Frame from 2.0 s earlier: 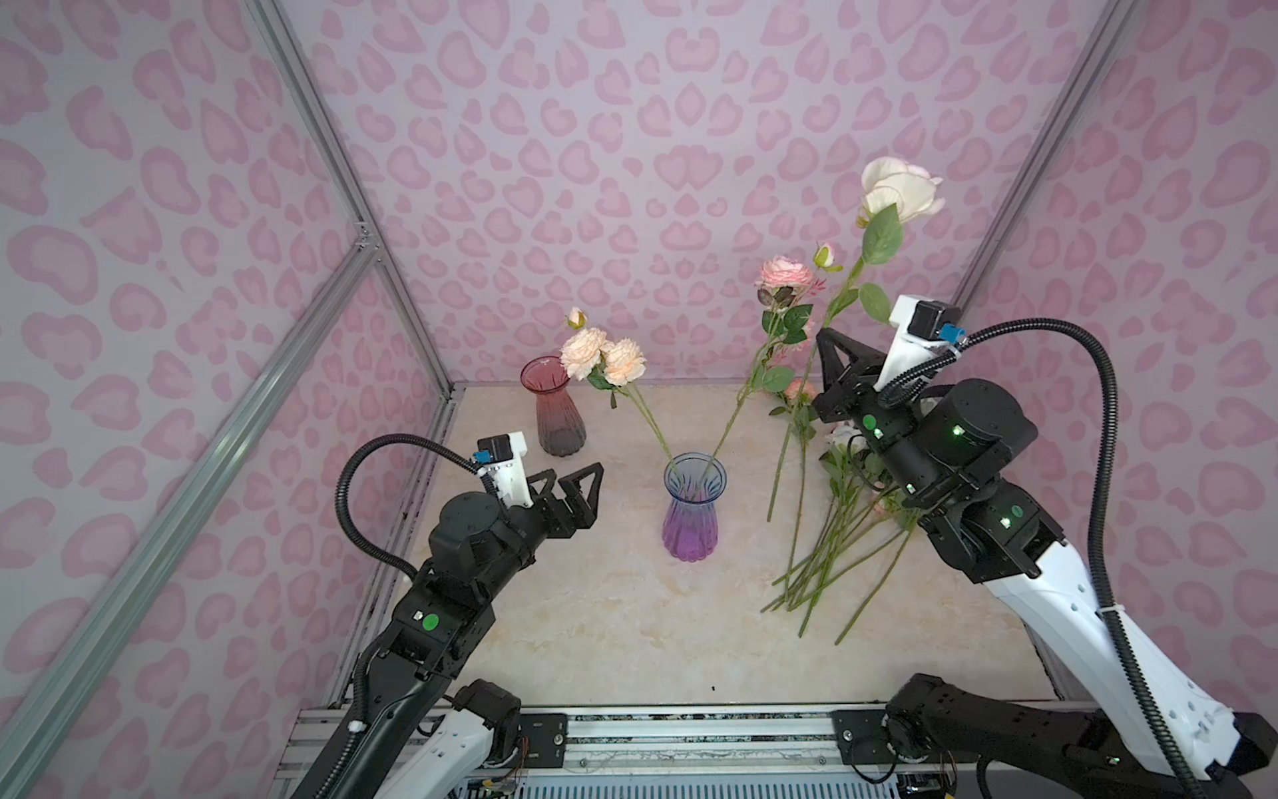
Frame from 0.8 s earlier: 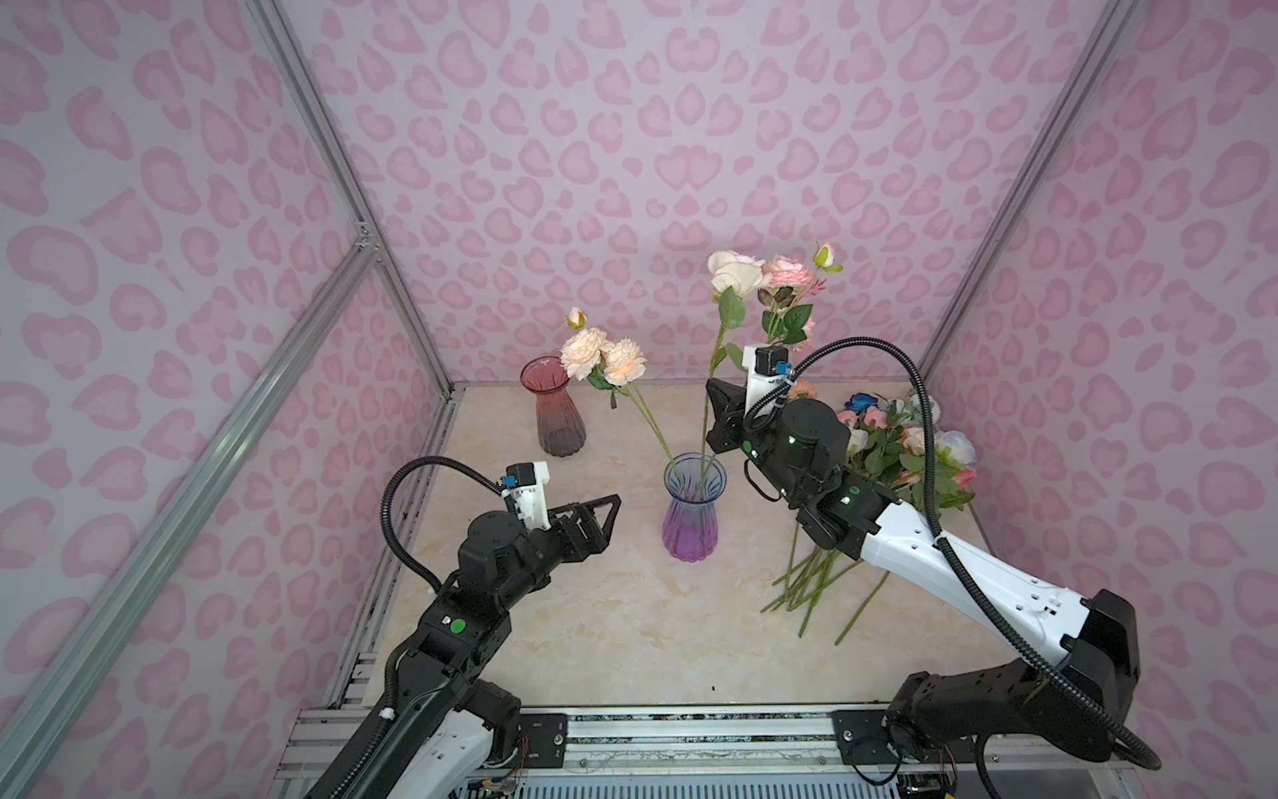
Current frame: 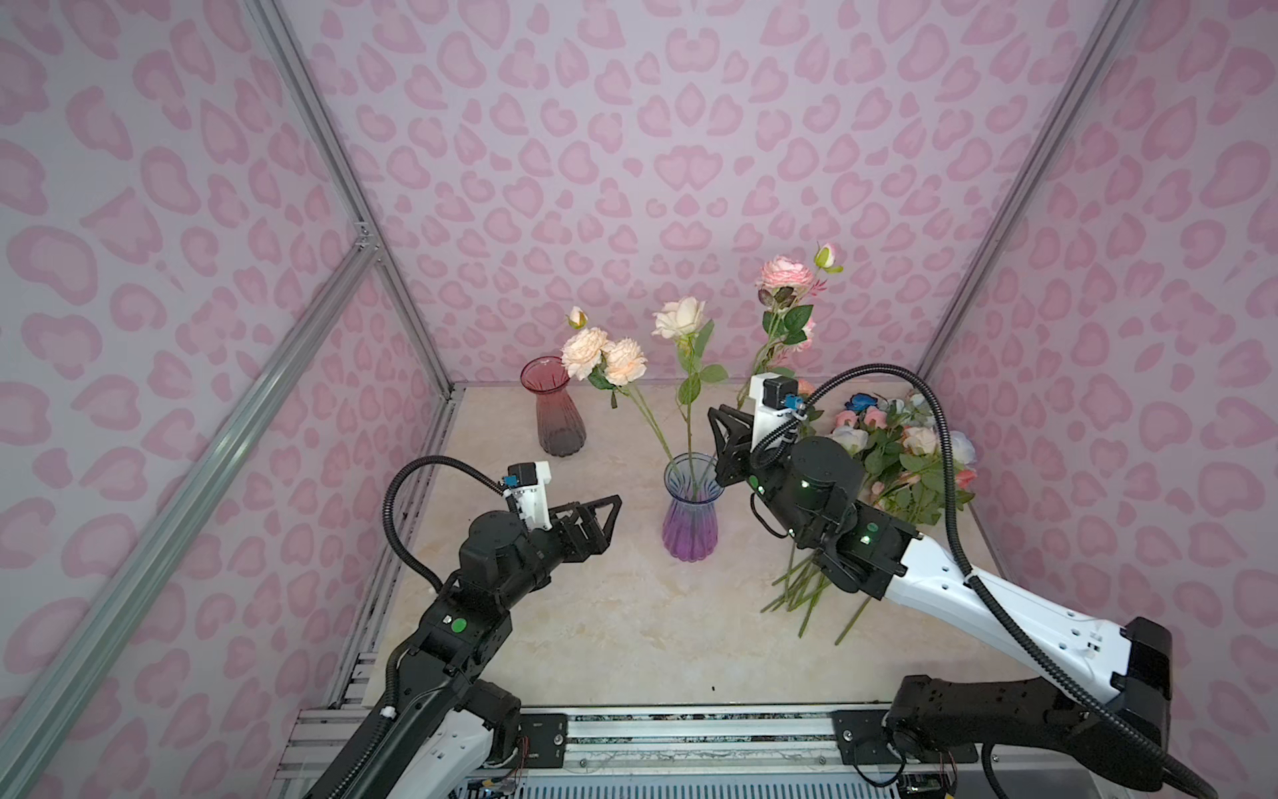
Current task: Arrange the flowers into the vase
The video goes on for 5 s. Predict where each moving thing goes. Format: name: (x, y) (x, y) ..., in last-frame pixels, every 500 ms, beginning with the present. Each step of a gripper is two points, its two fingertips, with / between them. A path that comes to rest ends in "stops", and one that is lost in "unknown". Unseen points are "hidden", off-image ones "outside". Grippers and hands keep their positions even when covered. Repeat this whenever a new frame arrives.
coral peony spray: (797, 455) (797, 455) (797, 455) (797, 455) (798, 449) (827, 403) (937, 350) (998, 260) (903, 300) (816, 340) (779, 389)
robot's left gripper: (581, 505)/(619, 500) (585, 505)/(623, 496) (601, 515)/(636, 502) (602, 511)/(638, 497) (598, 505)/(635, 492) (583, 500)/(621, 490) (565, 498)/(604, 490) (560, 489)/(602, 482) (568, 473)/(610, 468) stops
robot's right gripper: (712, 410)/(720, 408) (852, 426)/(865, 429) (809, 436)/(824, 441) (800, 461)/(811, 464) (803, 463)/(804, 464) (822, 428)/(823, 429) (884, 399)/(885, 400) (878, 346)/(879, 346) (816, 336)/(817, 336) (784, 392)/(785, 392) (739, 416)/(744, 415)

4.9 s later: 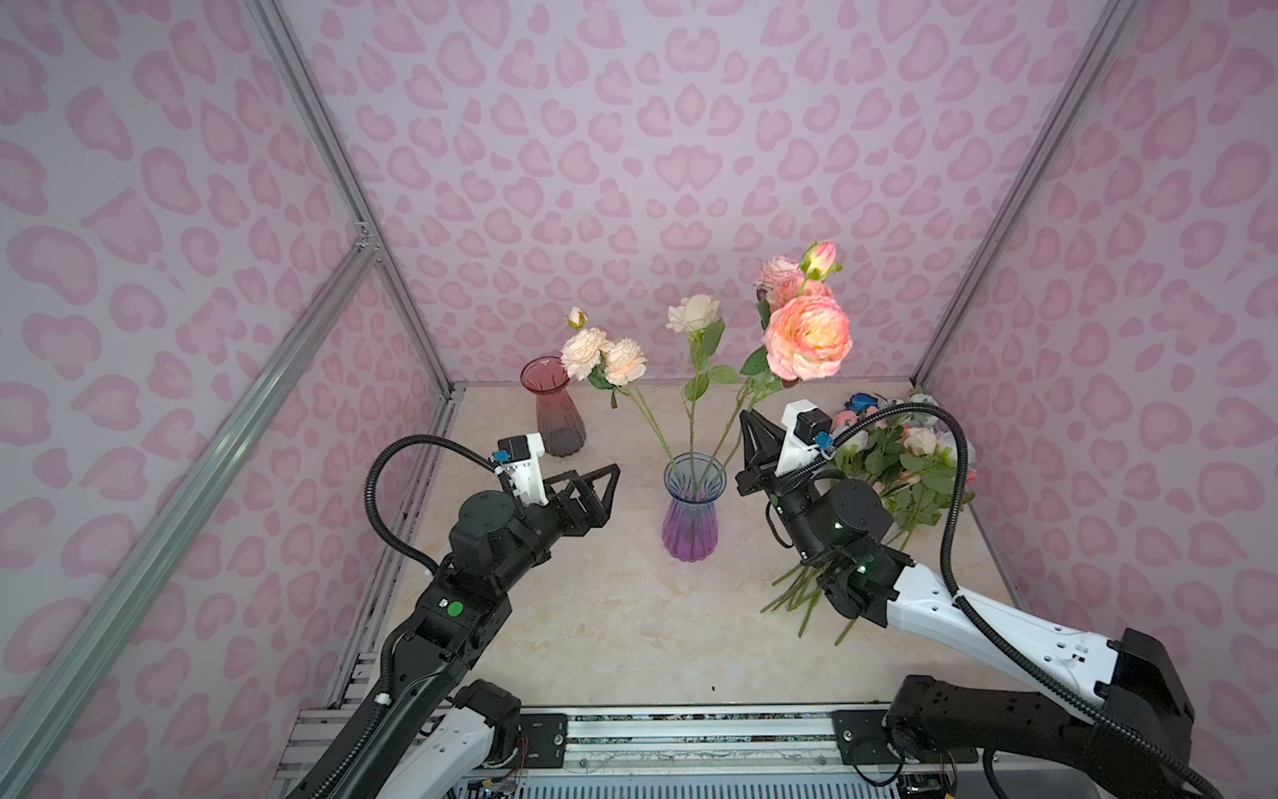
coral peony spray: (775, 374) (790, 417) (798, 411) (804, 405) (810, 401) stops
pale blue rose: (833, 515) (833, 515) (833, 515) (833, 515) (833, 515) (833, 515) (833, 515) (852, 503) (876, 488) (924, 471) (926, 431)
robot's left gripper: (578, 473)/(617, 469) (575, 478)/(614, 473) (583, 481)/(622, 475) (595, 473)/(631, 466) (597, 471)/(634, 466) (593, 486)/(629, 483) (599, 500)/(633, 494) (600, 499)/(635, 493) (600, 495)/(635, 490) (594, 490)/(629, 486) (585, 483)/(621, 478)
robot's right gripper: (744, 412)/(748, 411) (729, 428)/(745, 424) (744, 442)/(780, 435) (768, 460)/(810, 453) (817, 463)/(858, 461) (924, 485)/(940, 496) (851, 488)/(864, 497) (839, 495)/(843, 497) (861, 485)/(861, 486) (936, 462)/(936, 463) (920, 426)/(920, 427)

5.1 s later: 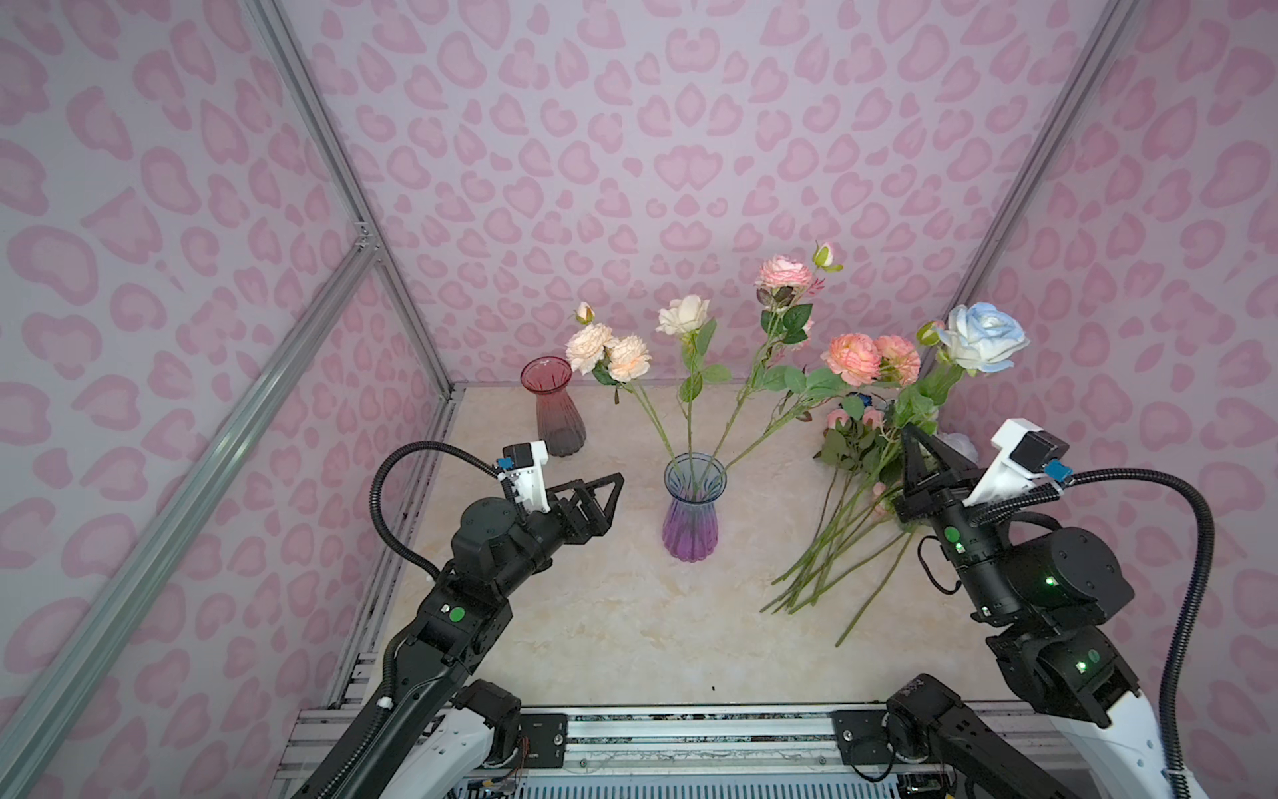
pale blue rose: (923, 421) (731, 368) (705, 382) (678, 397) (662, 417) (657, 431) stops
robot's left gripper: (585, 482)/(621, 478) (573, 478)/(612, 476) (567, 479)/(608, 478) (570, 478)/(612, 477) (567, 481)/(609, 479) (566, 483)/(606, 480) (566, 488)/(607, 485) (576, 506)/(614, 501) (588, 509)/(624, 502) (586, 505)/(623, 499) (589, 498)/(626, 493)
robot's right gripper: (903, 424)/(904, 424) (733, 381)/(733, 381) (694, 345)/(695, 345) (683, 387)/(684, 387) (677, 419)/(680, 417) (668, 430)/(686, 418) (730, 426)/(754, 413) (856, 487)/(876, 489) (853, 481)/(863, 488) (825, 481)/(837, 490) (825, 479)/(826, 479)

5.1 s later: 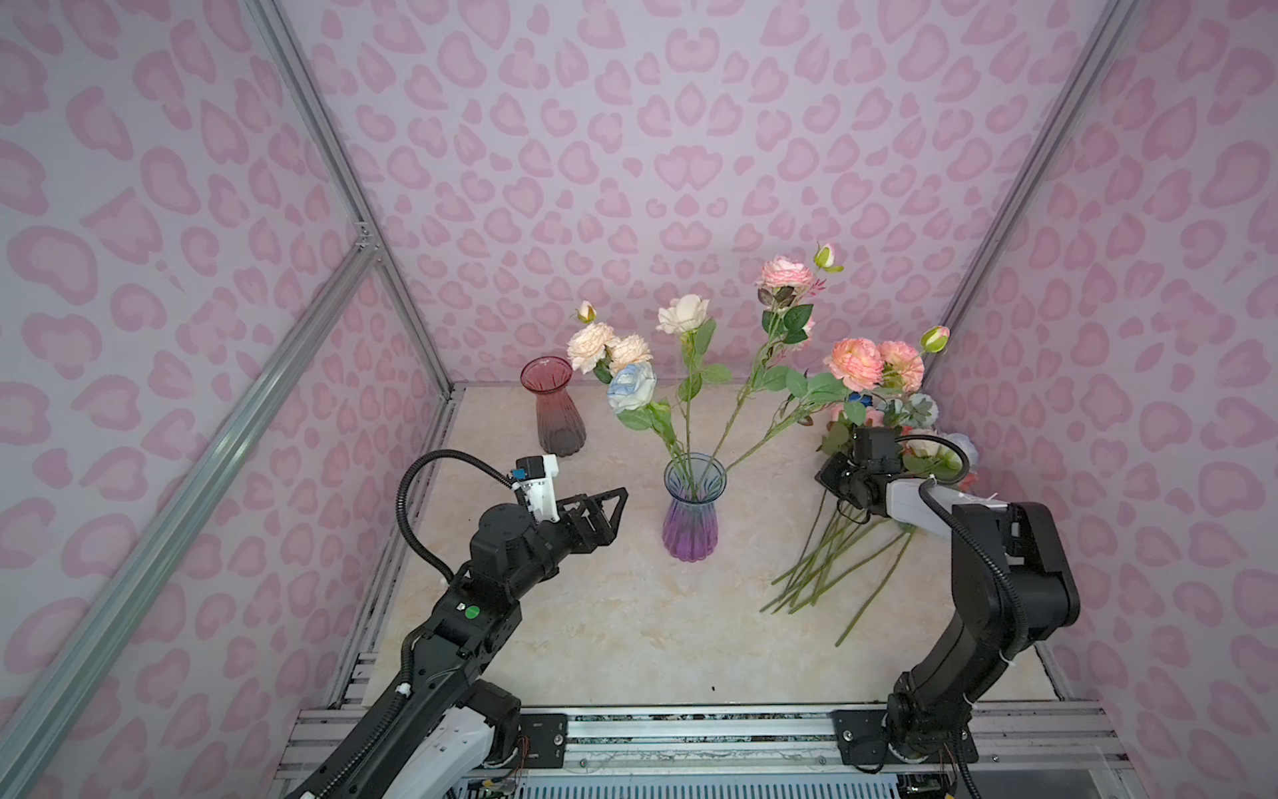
pink rose: (825, 483) (849, 431) (943, 409) (956, 351) (831, 320) (720, 303) (704, 342) (695, 381) (694, 420) (689, 457) (667, 486)
robot's left gripper: (588, 497)/(625, 493) (583, 493)/(621, 490) (574, 482)/(613, 480) (576, 479)/(615, 476) (548, 489)/(589, 483) (540, 506)/(582, 496) (547, 504)/(590, 495) (557, 497)/(600, 490) stops
robot's right gripper: (826, 474)/(827, 475) (847, 426)/(848, 426) (937, 414)/(937, 415) (940, 379)/(941, 379) (763, 363)/(764, 363) (714, 336)/(715, 335) (702, 364)/(702, 364) (695, 403)/(696, 403) (679, 424)/(698, 415) (700, 440)/(731, 428) (778, 461)/(805, 453)

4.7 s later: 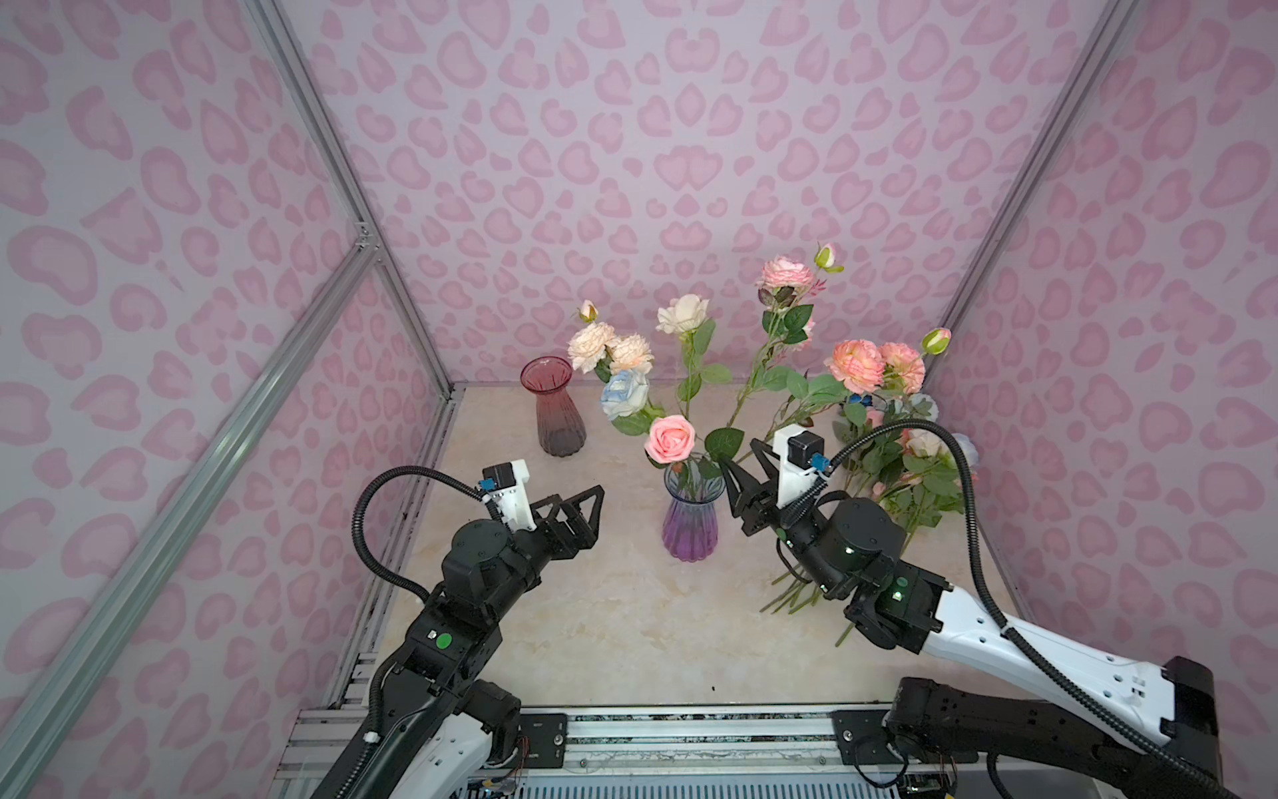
pink rose: (687, 469) (653, 497) stops
dark blue rose: (843, 483) (843, 483) (843, 483) (843, 483) (843, 483) (842, 482) (845, 470) (886, 427) (979, 365) (933, 322) (820, 295)
robot's left gripper: (560, 497)/(601, 489) (563, 495)/(604, 488) (553, 515)/(594, 499) (552, 530)/(591, 509) (551, 527)/(591, 508) (552, 526)/(592, 507) (552, 521)/(592, 503) (549, 514)/(589, 496) (546, 507)/(586, 489) (532, 503)/(574, 485) (529, 503)/(572, 485)
robot's right gripper: (721, 455)/(751, 443) (786, 456)/(814, 449) (899, 472)/(909, 475) (887, 505)/(892, 510) (849, 471)/(858, 477) (840, 476)/(845, 478) (842, 452)/(843, 452) (882, 430)/(883, 430) (952, 405)/(952, 405) (904, 390)/(904, 390) (769, 385)/(769, 385)

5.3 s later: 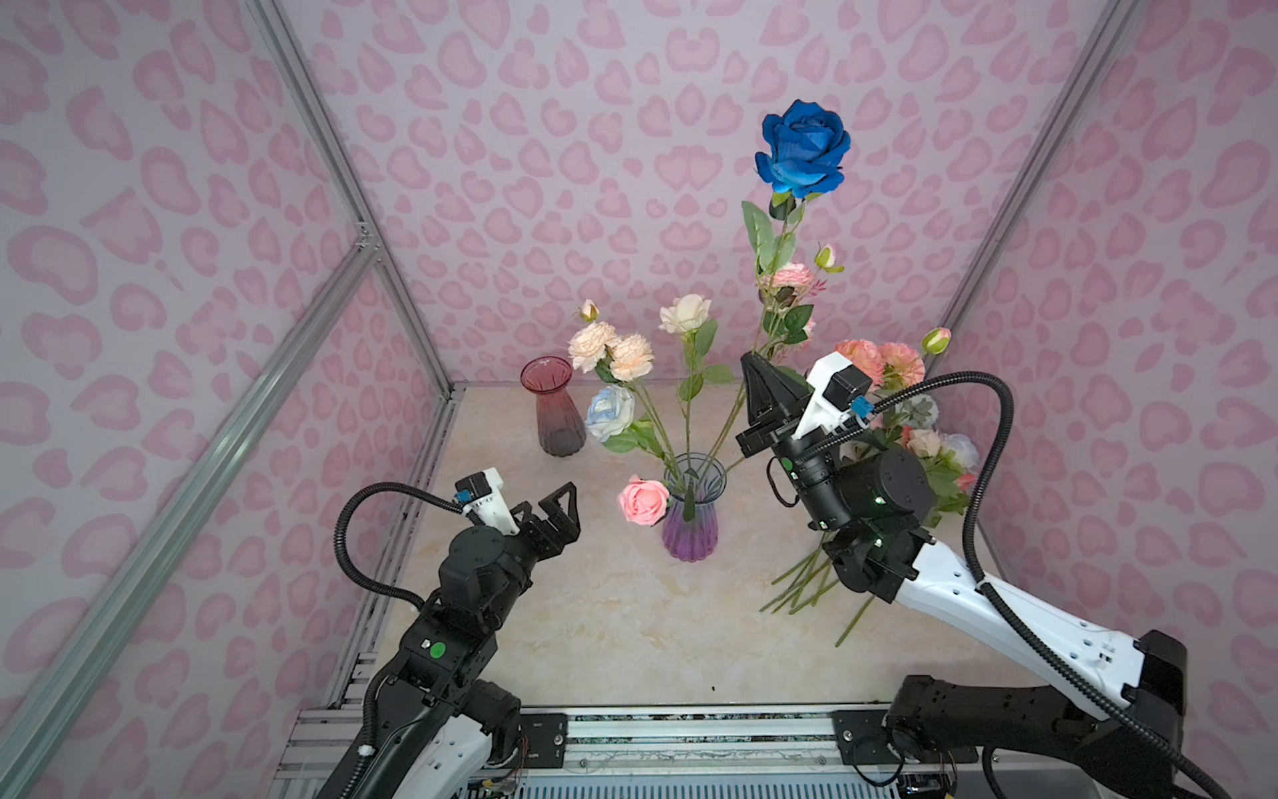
dark blue rose: (767, 280) (741, 308) (713, 353) (718, 397) (756, 410) (766, 408) (767, 407) (767, 407) (767, 407) (769, 407) (777, 403)
robot's left gripper: (530, 503)/(573, 486) (532, 503)/(576, 487) (536, 503)/(581, 486) (535, 506)/(578, 489) (546, 510)/(589, 493) (565, 538)/(598, 526) (601, 564)/(602, 563) (633, 573)/(634, 573) (676, 579)/(678, 579) (694, 563)/(696, 563) (705, 552)/(707, 552)
robot's right gripper: (746, 355)/(747, 355) (723, 360)/(724, 360) (710, 405)/(710, 404) (705, 432)/(711, 430) (717, 456)/(731, 450) (732, 482)/(748, 473) (738, 513)/(752, 504) (778, 517)/(793, 513) (802, 514)/(822, 514) (822, 506)/(843, 508) (832, 503)/(854, 506)

